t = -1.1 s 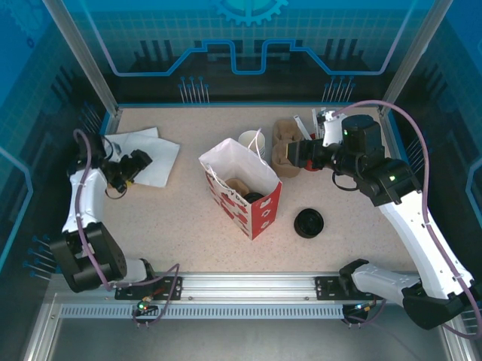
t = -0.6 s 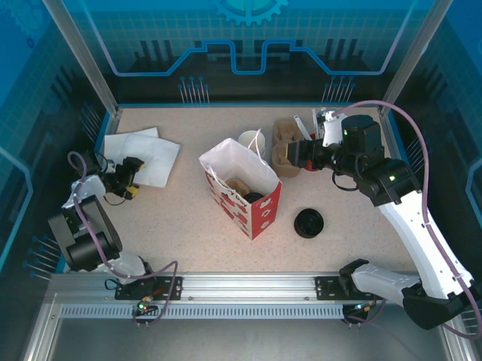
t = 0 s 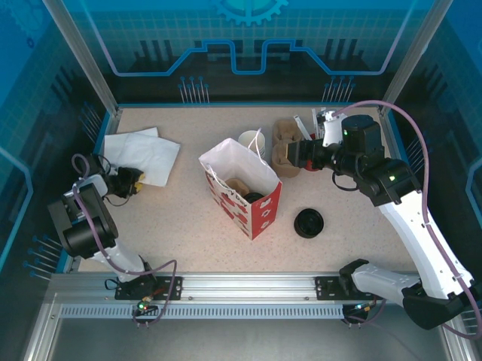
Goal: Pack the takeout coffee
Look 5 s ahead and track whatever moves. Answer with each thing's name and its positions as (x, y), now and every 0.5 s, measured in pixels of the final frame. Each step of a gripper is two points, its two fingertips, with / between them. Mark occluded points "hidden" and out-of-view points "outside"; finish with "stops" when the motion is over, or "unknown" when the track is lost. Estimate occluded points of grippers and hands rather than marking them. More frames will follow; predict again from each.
white paper napkin: (147, 159) (144, 151) (176, 127) (202, 113) (208, 113) (234, 106) (240, 138) (235, 157) (235, 163) (236, 167) (240, 174)
robot's left gripper: (142, 182)/(143, 176) (129, 157)/(129, 157) (165, 104)/(165, 104) (200, 111)/(200, 111) (204, 108)/(204, 109) (176, 100)/(191, 123) (157, 139)/(181, 154) (155, 141)/(180, 155) (155, 141)/(180, 155) (157, 140)/(181, 153) (159, 138)/(184, 149)
robot's right gripper: (290, 147)/(312, 144) (289, 147)/(311, 144) (265, 129)/(288, 112) (220, 128)/(234, 93) (215, 128)/(218, 120) (240, 110)/(241, 109) (246, 146)/(247, 145) (236, 161)/(236, 161) (233, 176)/(234, 174) (247, 176)/(248, 175) (244, 176)/(252, 168)

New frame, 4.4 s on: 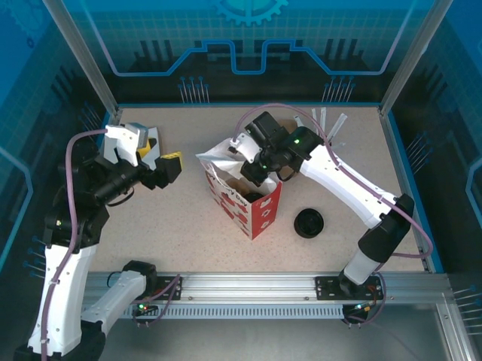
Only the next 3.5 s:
white paper napkin: (236, 165) (239, 172) (242, 179) stops
robot's left gripper: (156, 140)/(181, 153) (159, 138)/(184, 151) (153, 137)/(181, 143) (129, 165)/(155, 155) (134, 181)/(159, 172) (140, 177)/(165, 172) (157, 172)/(181, 171) (159, 171)/(183, 170)
robot's right gripper: (246, 174)/(247, 173) (246, 181)/(252, 174) (252, 157)/(267, 141) (318, 167)/(351, 163) (337, 191)/(366, 197) (327, 177)/(354, 180) (318, 169)/(344, 169) (317, 170)/(343, 169)

